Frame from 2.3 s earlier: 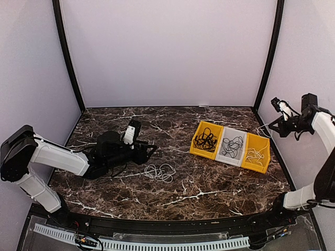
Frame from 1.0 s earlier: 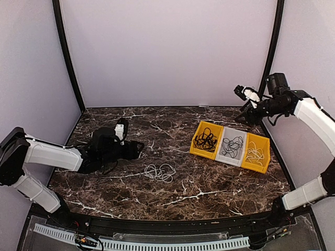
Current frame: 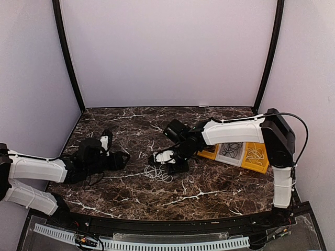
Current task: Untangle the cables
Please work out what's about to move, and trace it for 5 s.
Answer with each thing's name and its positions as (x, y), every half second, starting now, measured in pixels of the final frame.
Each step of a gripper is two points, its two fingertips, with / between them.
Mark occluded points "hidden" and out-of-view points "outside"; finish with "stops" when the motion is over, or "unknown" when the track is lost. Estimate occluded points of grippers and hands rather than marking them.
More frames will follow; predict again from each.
white cable: (159, 173) (158, 172) (160, 165) (165, 149) (171, 132) (179, 123) (193, 120) (186, 120) (183, 121) (184, 126) (186, 123)
robot's left gripper: (118, 157)/(129, 156) (119, 158)/(130, 157) (130, 152)/(139, 157) (153, 139)/(160, 145) (162, 153)/(162, 153) (152, 145)/(152, 145) (150, 155)/(157, 159) (172, 156)/(178, 160) (177, 159)/(180, 161) (160, 160)/(166, 164) (162, 163)/(170, 167)
robot's right gripper: (169, 175)/(168, 169) (169, 173)/(169, 171) (163, 162)/(163, 162) (158, 138)/(158, 138) (181, 96)/(181, 96) (195, 87)/(195, 87) (200, 77)/(200, 77) (199, 79)/(199, 79) stops

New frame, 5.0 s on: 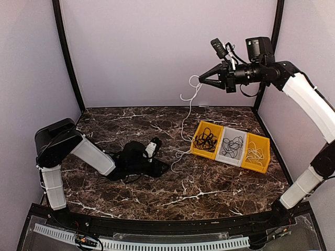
white cable: (186, 123) (188, 121) (189, 109) (204, 102) (224, 92) (217, 105) (189, 133) (177, 151) (181, 170) (184, 180) (185, 180)
robot's left gripper: (161, 163)/(169, 167) (175, 159)/(181, 162) (182, 160)/(182, 160) (162, 162)/(162, 162) (149, 160)/(149, 160) (135, 162)/(136, 162) (146, 154)/(147, 154) (161, 157)/(161, 157) (170, 152)/(170, 152) stops
robot's right gripper: (200, 80)/(200, 80) (199, 78)/(199, 78) (206, 54)/(206, 54) (248, 34)/(248, 34) (291, 32)/(291, 32) (297, 43)/(297, 43) (228, 90)/(228, 90) (184, 132)/(184, 132) (172, 138)/(173, 137) (172, 147)/(173, 143) (168, 153)/(169, 151)

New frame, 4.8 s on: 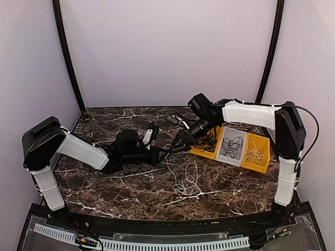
white cable: (185, 180) (186, 179) (188, 177) (188, 177) (190, 176) (190, 147) (246, 131) (262, 140) (260, 148) (256, 147) (254, 147)
robot's left gripper: (170, 154)/(170, 154) (162, 158)/(167, 159) (148, 163)/(154, 165) (147, 165)/(154, 167) (147, 166)/(153, 168) (148, 165)/(155, 168) (155, 161)/(161, 163) (157, 163)/(164, 166) stops
robot's right gripper: (170, 152)/(171, 149) (177, 161)/(177, 161) (194, 174)/(193, 167) (192, 179)/(193, 169) (184, 174)/(185, 169) (189, 144)/(189, 144) (246, 113)/(246, 113) (267, 128)/(267, 128) (257, 144)/(257, 144) (251, 136)/(251, 136) (249, 133)/(249, 133)

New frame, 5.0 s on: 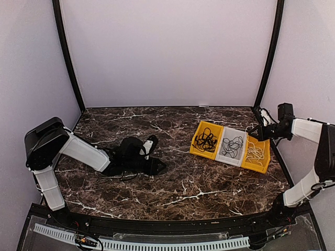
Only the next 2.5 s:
white cable: (254, 147) (256, 149) (255, 153) stops
robot's left gripper: (159, 164)/(166, 166) (160, 164)/(166, 166) (160, 165)/(167, 166) (160, 166)/(167, 168) (158, 167)/(164, 169) (140, 145)/(149, 147)
robot's right gripper: (249, 133)/(249, 133) (254, 141)/(254, 141) (254, 154)/(255, 154) (251, 151)/(251, 151) (254, 146)/(261, 143) (253, 120)/(267, 115)

